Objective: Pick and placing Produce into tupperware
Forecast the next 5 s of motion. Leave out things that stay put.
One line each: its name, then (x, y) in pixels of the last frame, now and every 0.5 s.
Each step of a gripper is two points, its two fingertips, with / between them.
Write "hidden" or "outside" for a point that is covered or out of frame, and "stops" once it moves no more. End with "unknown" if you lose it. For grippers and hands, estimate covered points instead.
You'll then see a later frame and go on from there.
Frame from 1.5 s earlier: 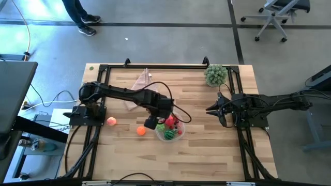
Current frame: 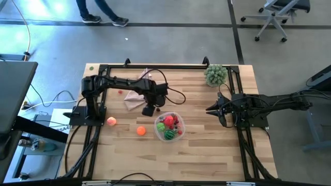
robot's left gripper: (155, 104)/(154, 109) (157, 104)/(154, 109) (159, 106)/(155, 109) (159, 107)/(155, 110) (161, 110)/(156, 113) (160, 108)/(156, 111) (160, 109)/(156, 111) (160, 109)/(157, 111) (160, 109)/(157, 111) (159, 101)/(157, 104) (168, 117)/(166, 120)

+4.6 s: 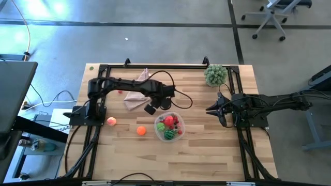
robot's left gripper: (161, 103)/(159, 106) (168, 121)/(166, 124) (163, 121)/(161, 123) (163, 121)/(161, 124) (165, 119)/(163, 122) (163, 119)/(162, 122) (164, 119)/(161, 125) (160, 117)/(159, 123) (151, 99)/(151, 105) (135, 79)/(138, 84) (122, 79)/(126, 82)

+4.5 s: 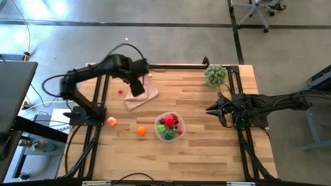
robot's left gripper: (135, 79)/(138, 84) (122, 79)/(126, 82) (119, 84)/(122, 86) (119, 88)/(123, 90) (119, 90)/(123, 92) stops

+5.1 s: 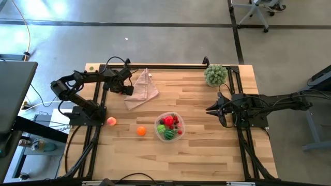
small red strawberry: (120, 91) hidden hidden hidden hidden hidden hidden hidden hidden hidden (163, 114)
robot's left gripper: (119, 92)/(123, 93) (120, 91)/(124, 92) (121, 90)/(125, 91) (121, 91)/(125, 91) (122, 91)/(125, 92) (122, 91)/(125, 91) (122, 91)/(125, 91) (126, 93)/(128, 94) (132, 89)/(135, 89) (154, 94)/(155, 96) (164, 114)/(164, 117)

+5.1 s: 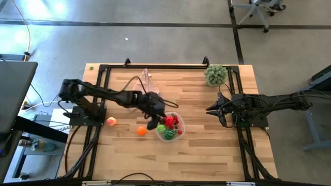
small red strawberry: (165, 118) (171, 122) (172, 127) (172, 128) (175, 132) stops
robot's left gripper: (167, 117)/(166, 121) (174, 127)/(173, 131) (175, 127)/(174, 131) (174, 127)/(173, 131) (174, 125)/(172, 132) (155, 119)/(155, 125) (138, 122)/(138, 127) (132, 121)/(133, 127) (131, 121)/(131, 127) (133, 123)/(134, 128) (139, 123)/(139, 129)

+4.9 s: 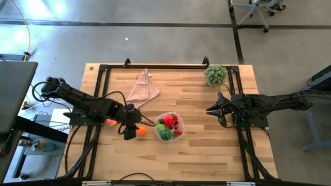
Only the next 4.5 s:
robot's left gripper: (139, 123)/(139, 129) (140, 123)/(139, 132) (141, 124)/(141, 134) (142, 126)/(142, 136) stops

